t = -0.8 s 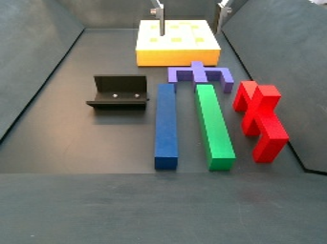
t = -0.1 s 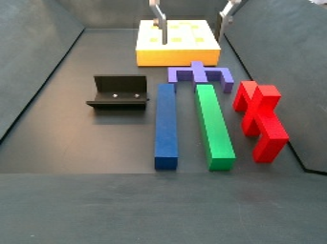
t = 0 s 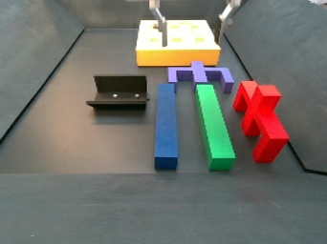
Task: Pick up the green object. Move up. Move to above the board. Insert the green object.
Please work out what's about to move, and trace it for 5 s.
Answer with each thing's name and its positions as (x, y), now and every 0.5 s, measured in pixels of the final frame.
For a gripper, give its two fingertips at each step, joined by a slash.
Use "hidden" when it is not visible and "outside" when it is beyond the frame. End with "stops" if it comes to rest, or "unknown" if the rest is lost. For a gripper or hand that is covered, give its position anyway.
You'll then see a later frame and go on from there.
green rectangular bar: (215, 127) (215, 127) (215, 127) (215, 127) (215, 127) (215, 127) (215, 127) (215, 127) (216, 127) (217, 129) (222, 129)
gripper: (165, 44)/(214, 43) (172, 72)/(216, 72) (175, 88)/(218, 88) (179, 96)/(221, 95) (183, 104)/(224, 102) (187, 110)/(229, 108) (188, 111)/(229, 109) (187, 113)/(228, 111) (199, 113)/(217, 112) (200, 115)/(219, 114) (205, 115)/(223, 114)

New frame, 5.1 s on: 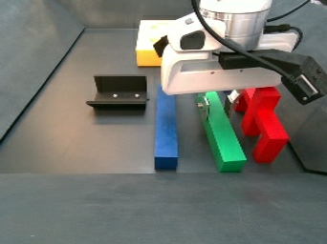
green rectangular bar: (223, 129) (224, 115) (232, 82) (257, 13) hidden hidden hidden hidden hidden hidden (188, 23)
gripper: (205, 115)/(223, 114) (199, 109)/(218, 107) (210, 64)/(232, 63) outside outside outside outside outside outside (173, 6)/(185, 5) (180, 20)/(192, 20)

